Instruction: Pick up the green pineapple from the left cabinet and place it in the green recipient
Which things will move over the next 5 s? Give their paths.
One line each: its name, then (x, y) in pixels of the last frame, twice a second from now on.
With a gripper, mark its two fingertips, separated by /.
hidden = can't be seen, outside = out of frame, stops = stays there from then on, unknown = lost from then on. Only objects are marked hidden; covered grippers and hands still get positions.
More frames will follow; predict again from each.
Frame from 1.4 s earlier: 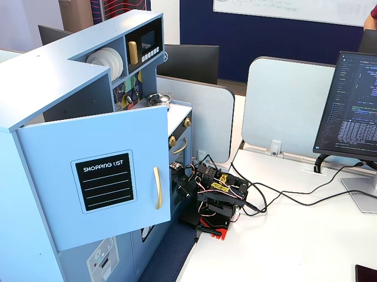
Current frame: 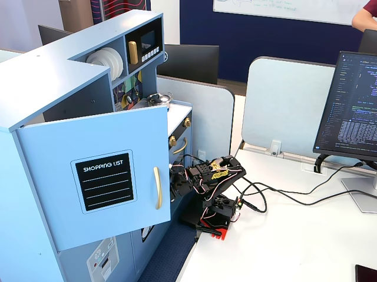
black robot gripper: (161, 208)/(159, 206) (144, 194)/(142, 189) (127, 187)/(125, 176) (115, 187)/(114, 175) (108, 188)/(107, 176) (106, 189)/(106, 178) (104, 189)/(104, 180) (103, 190)/(103, 182) (138, 177)/(138, 170) (131, 151)/(133, 145) (124, 125)/(127, 120)

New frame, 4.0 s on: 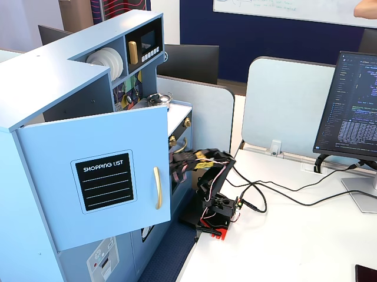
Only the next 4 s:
black robot gripper: (138, 177)/(138, 170) (131, 151)/(133, 145) (124, 125)/(127, 120) (119, 110)/(125, 105) (132, 117)/(139, 110) (153, 173)/(155, 169) (168, 199)/(168, 197) (174, 205)/(173, 203) (174, 205)/(173, 203)

